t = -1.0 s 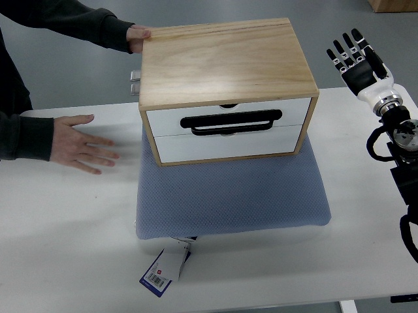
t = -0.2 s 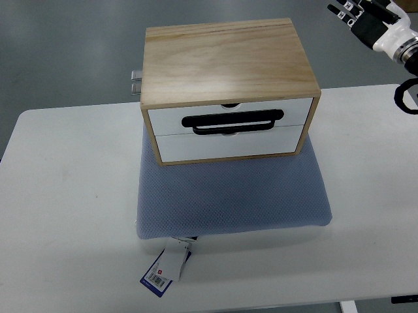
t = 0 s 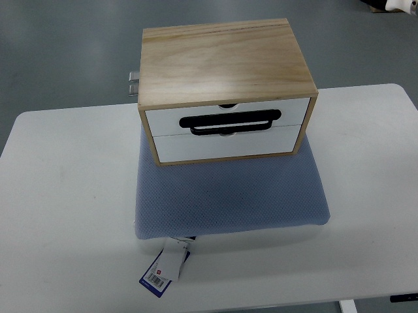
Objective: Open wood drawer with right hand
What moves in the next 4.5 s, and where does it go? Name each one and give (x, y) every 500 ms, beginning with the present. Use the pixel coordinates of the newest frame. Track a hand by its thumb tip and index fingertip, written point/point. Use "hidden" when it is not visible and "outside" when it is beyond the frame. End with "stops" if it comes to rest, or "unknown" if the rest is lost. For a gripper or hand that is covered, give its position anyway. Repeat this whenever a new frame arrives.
white-fronted wooden drawer with black handle: (229, 112) (229, 112) (229, 112) (229, 112) (229, 112) (230, 117) (233, 134) (234, 144) stops
black and white robot hand: outside outside (221, 98)/(185, 45) (223, 129)/(192, 83) (226, 159)/(199, 122) (242, 171)/(216, 134) (248, 201)/(210, 167) (259, 208)/(207, 175) outside outside

